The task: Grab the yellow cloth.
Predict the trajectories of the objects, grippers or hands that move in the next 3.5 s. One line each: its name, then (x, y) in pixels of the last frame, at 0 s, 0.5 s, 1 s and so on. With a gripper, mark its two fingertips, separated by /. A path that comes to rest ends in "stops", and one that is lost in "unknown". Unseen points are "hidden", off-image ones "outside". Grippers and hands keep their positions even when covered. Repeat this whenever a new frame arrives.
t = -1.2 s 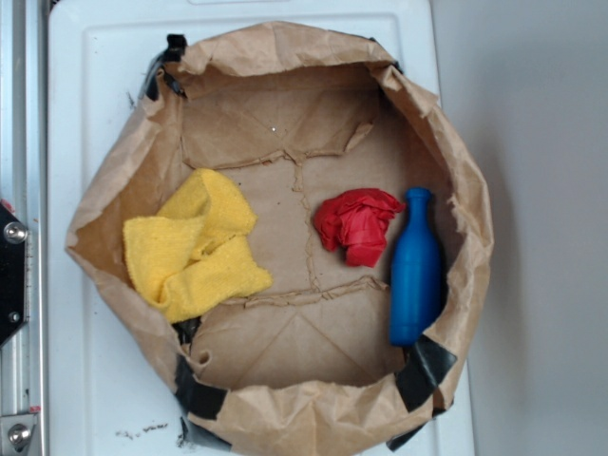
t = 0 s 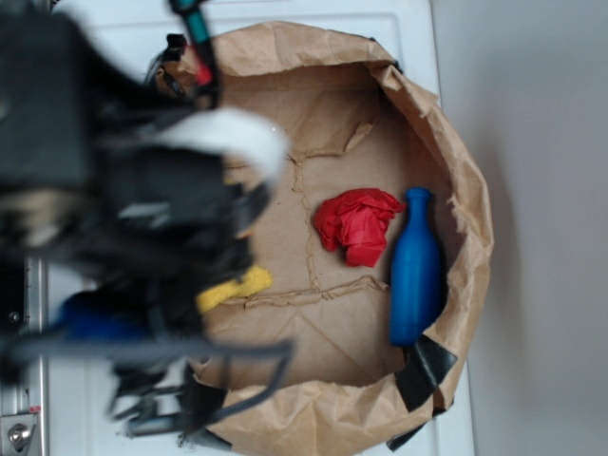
black robot gripper: (181, 193)/(171, 276) (212, 176)/(197, 257) (244, 159)/(223, 238) (247, 169)/(228, 248) (231, 198)/(219, 277) (237, 202)/(229, 280) (211, 204)/(202, 279) (195, 216)/(187, 273)

